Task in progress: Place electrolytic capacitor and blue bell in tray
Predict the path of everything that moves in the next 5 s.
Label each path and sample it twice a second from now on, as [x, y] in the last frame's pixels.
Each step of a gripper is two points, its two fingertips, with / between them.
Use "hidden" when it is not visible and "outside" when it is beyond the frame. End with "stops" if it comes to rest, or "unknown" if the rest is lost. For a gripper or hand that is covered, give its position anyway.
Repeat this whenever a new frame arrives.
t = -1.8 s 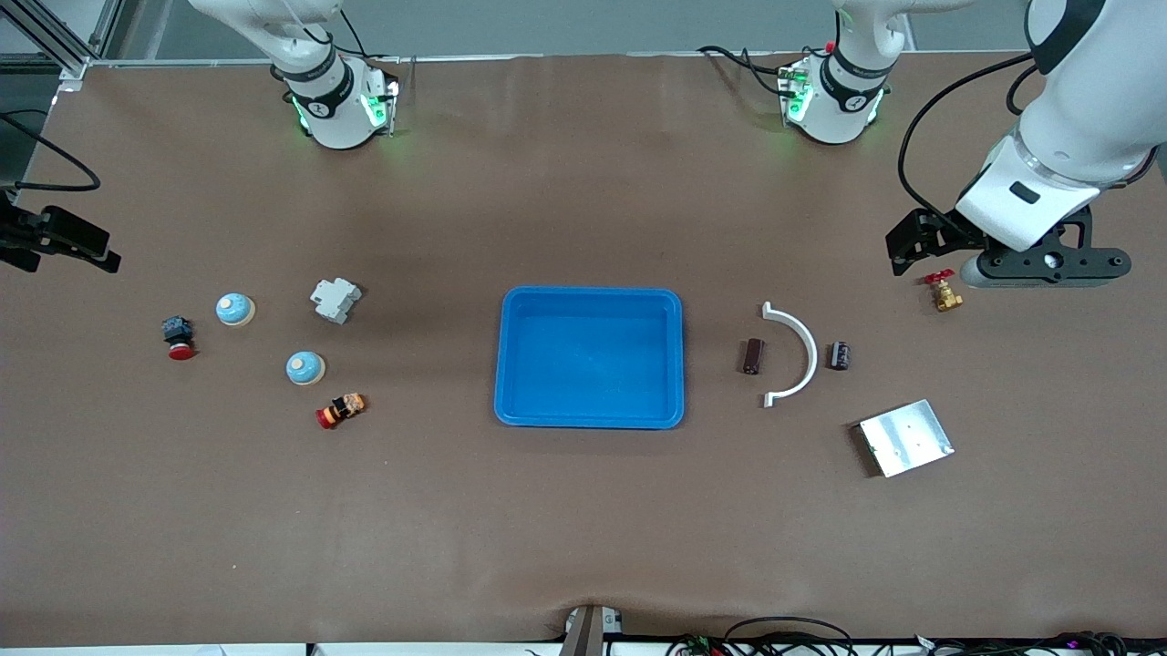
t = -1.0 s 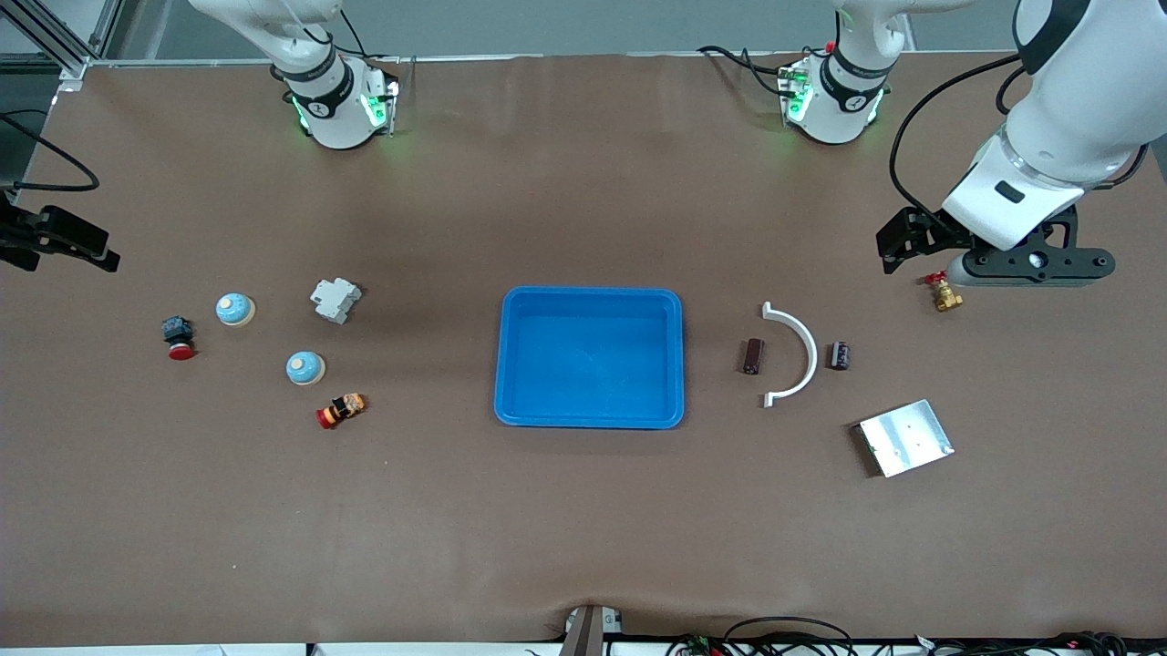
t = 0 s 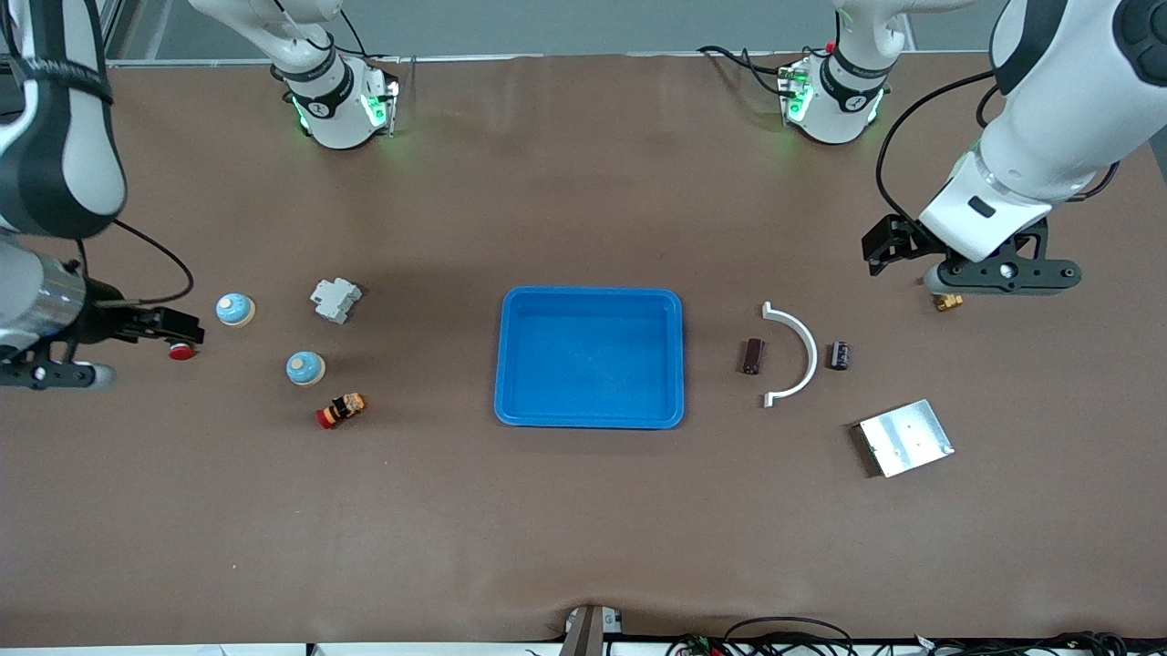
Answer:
light blue bell: [304, 368] [304, 368] [304, 368] [304, 368] [304, 368] [304, 368] [305, 368] [310, 368] [353, 364] [433, 355] [529, 343]
robot's left gripper: [873, 271]/[946, 273] [854, 294]/[921, 295] [842, 308]/[904, 310] [832, 334]/[888, 336] [825, 350]/[878, 353] [823, 358]/[874, 363] [827, 364]/[876, 369] [823, 359]/[871, 364] [826, 357]/[872, 361] [839, 359]/[859, 361] [854, 364]/[871, 360]
robot's right gripper: [142, 338]/[201, 338] [230, 371]/[283, 367] [265, 377]/[315, 371] [267, 373]/[315, 368] [275, 375]/[323, 370] [280, 375]/[327, 369] [281, 372]/[327, 368] [290, 372]/[322, 369] [316, 365]/[349, 360] [422, 352]/[456, 350] [511, 340]/[544, 341]

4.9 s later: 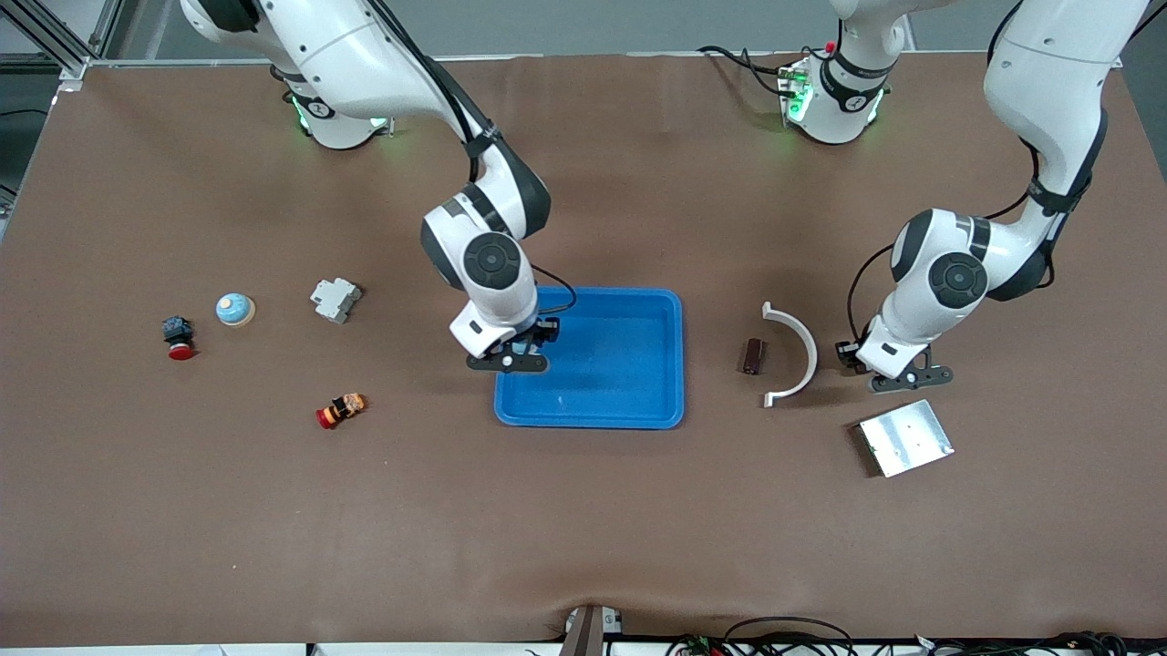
short black electrolytic capacitor: [852, 359] [807, 349] [762, 339] [712, 338] [661, 337] [642, 336] [639, 338] stops
robot's left gripper: [849, 363]/[866, 361] [834, 360]/[848, 348] [755, 338]/[762, 322] [673, 333]/[677, 315] [649, 339]/[648, 322] [635, 338]/[634, 322] [637, 344]/[637, 328] [632, 344]/[633, 329] [629, 343]/[630, 327] [629, 354]/[630, 317] [638, 364]/[645, 321]
robot's right gripper: [505, 340]/[538, 341] [526, 331]/[558, 333] [519, 329]/[565, 332] [475, 343]/[524, 351] [337, 353]/[391, 357] [227, 346]/[280, 352] [178, 328]/[227, 339] [188, 311]/[233, 322] [199, 306]/[242, 316] [208, 306]/[251, 315] [215, 309]/[257, 315]

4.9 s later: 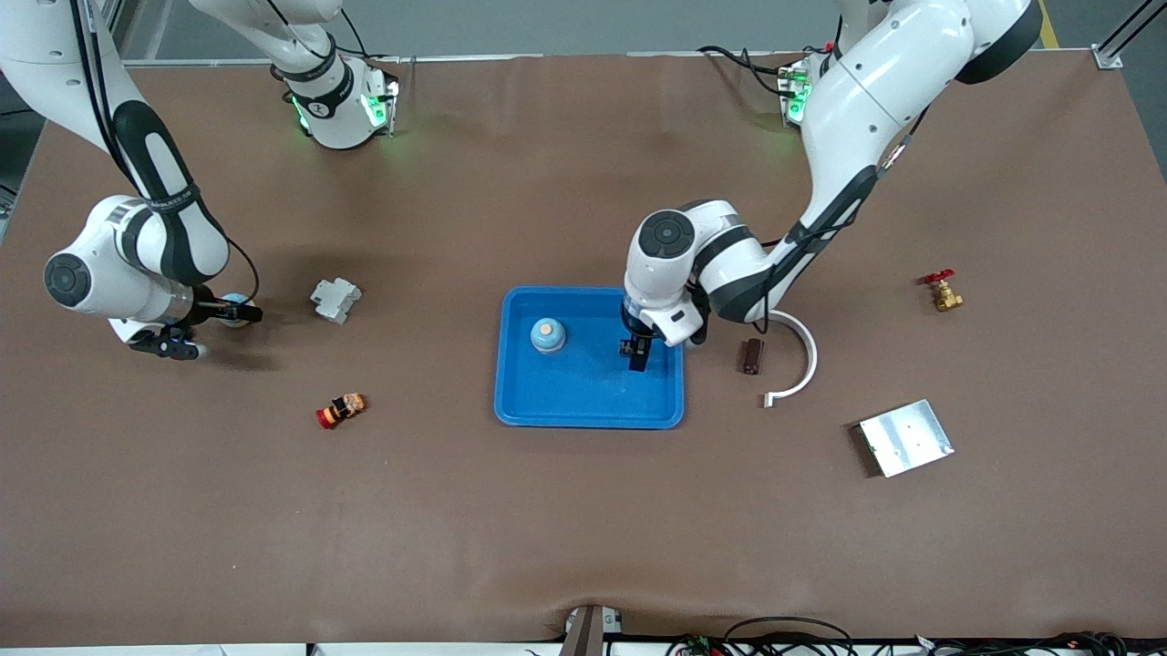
light blue bell: [235, 310] [237, 313] [238, 316] [260, 327] [366, 358] [474, 380] [521, 380] [539, 378] stops
robot's left gripper: [634, 363]/[640, 320] [678, 365]/[700, 323] [716, 358]/[758, 329] [733, 350]/[784, 342] [727, 339]/[779, 341] [729, 343]/[777, 350] [733, 347]/[780, 355] [732, 347]/[778, 355] [732, 352]/[771, 359] [743, 361]/[759, 363] [740, 364]/[755, 360]
robot's right gripper: [216, 308]/[257, 315] [217, 310]/[252, 313] [223, 306]/[251, 308] [235, 334]/[268, 332] [342, 366]/[379, 365] [459, 378]/[493, 384] [512, 377]/[545, 384] [524, 370]/[556, 377] [520, 373]/[552, 380] [519, 377]/[554, 384] [454, 384]/[505, 393]

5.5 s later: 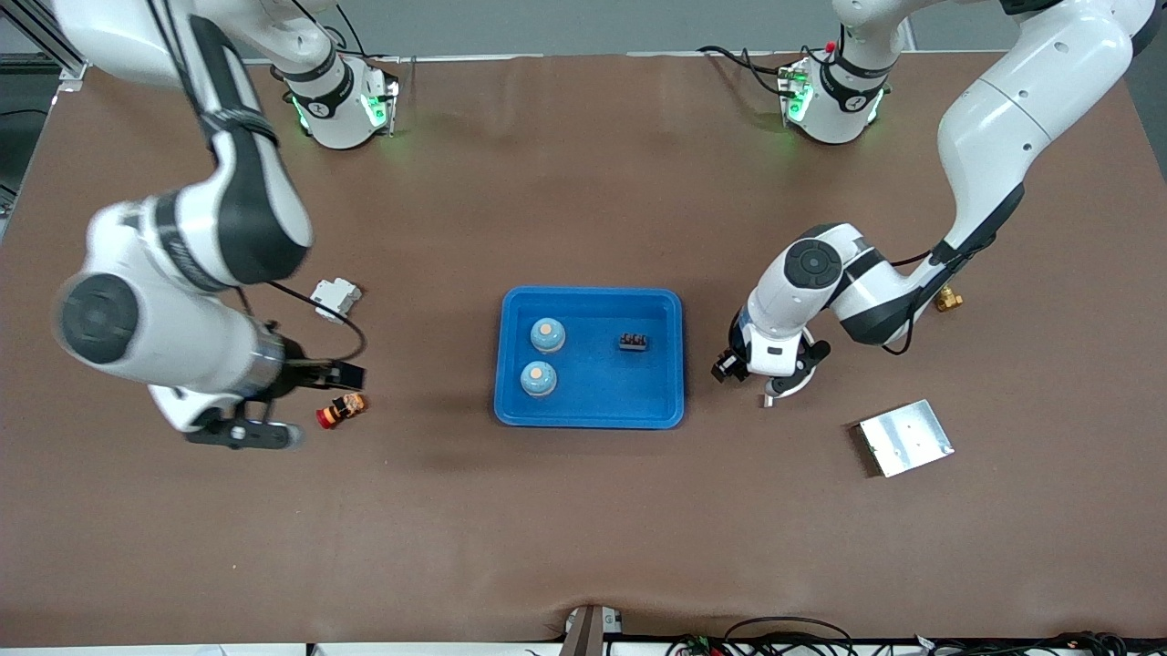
dark brown electrolytic capacitor: [728, 366] [696, 373] [661, 372] [640, 374] [634, 379] stops
robot's left gripper: [726, 373]/[738, 364] [688, 376]/[695, 361] [656, 374]/[658, 357] [636, 377]/[637, 361] [631, 389]/[633, 373] [628, 391]/[629, 376] [625, 392]/[626, 377] [623, 395]/[626, 374] [623, 408]/[626, 364] [649, 409]/[658, 361] [695, 402]/[729, 359]
robot's right gripper: [301, 381]/[360, 384] [162, 336]/[227, 330] [110, 299]/[183, 292] [67, 270]/[143, 267] [70, 278]/[146, 274] [80, 278]/[153, 278] [83, 277]/[153, 279] [84, 284]/[155, 286] [83, 282]/[154, 284] [93, 282]/[164, 283] [93, 281]/[164, 281]

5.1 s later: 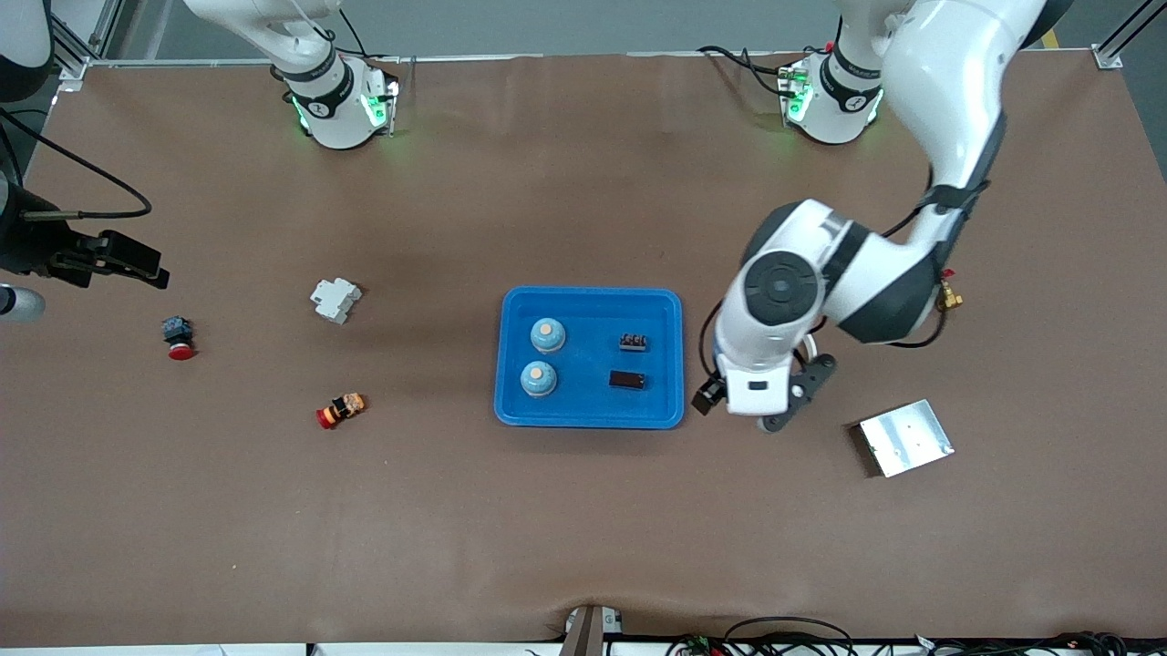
robot's left gripper: [710, 401]/[748, 361] [794, 385]/[855, 367] [890, 385]/[959, 375] [945, 371]/[1017, 364] [982, 346]/[1056, 344] [988, 292]/[1068, 292] [996, 252]/[1077, 254] [994, 247]/[1075, 249] stops

